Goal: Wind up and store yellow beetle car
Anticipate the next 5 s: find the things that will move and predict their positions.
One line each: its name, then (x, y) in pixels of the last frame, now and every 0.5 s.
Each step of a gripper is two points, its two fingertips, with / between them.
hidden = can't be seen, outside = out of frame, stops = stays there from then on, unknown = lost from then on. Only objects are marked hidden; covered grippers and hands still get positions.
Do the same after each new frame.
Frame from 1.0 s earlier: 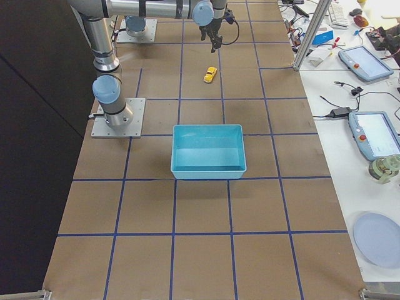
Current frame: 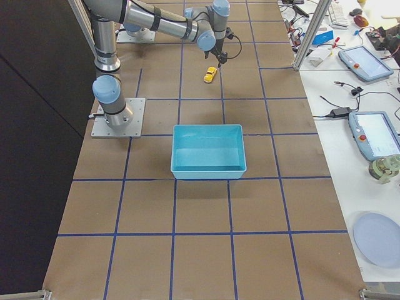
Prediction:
robot's right gripper: (206, 58)/(218, 66) (206, 59)/(218, 67) (204, 65)/(216, 73) (203, 67)/(215, 74) (205, 66)/(217, 73) (203, 68)/(215, 74) (204, 69)/(214, 75) (204, 70)/(214, 76) (205, 71)/(213, 76) (207, 70)/(213, 74) (206, 65)/(213, 68)

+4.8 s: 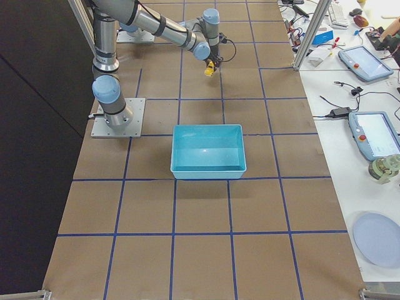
yellow beetle toy car: (209, 69) (210, 72) (211, 77) (212, 93) (209, 115) (209, 129) (208, 140) (206, 150) (204, 153) stops
robot's right gripper: (208, 67)/(214, 70) (205, 65)/(212, 68) (208, 74)/(216, 78) (210, 89)/(218, 94) (207, 111)/(211, 118) (207, 123)/(209, 132) (206, 139)/(207, 148) (205, 145)/(205, 154) (204, 142)/(205, 157) (210, 129)/(211, 146) (216, 95)/(215, 110)

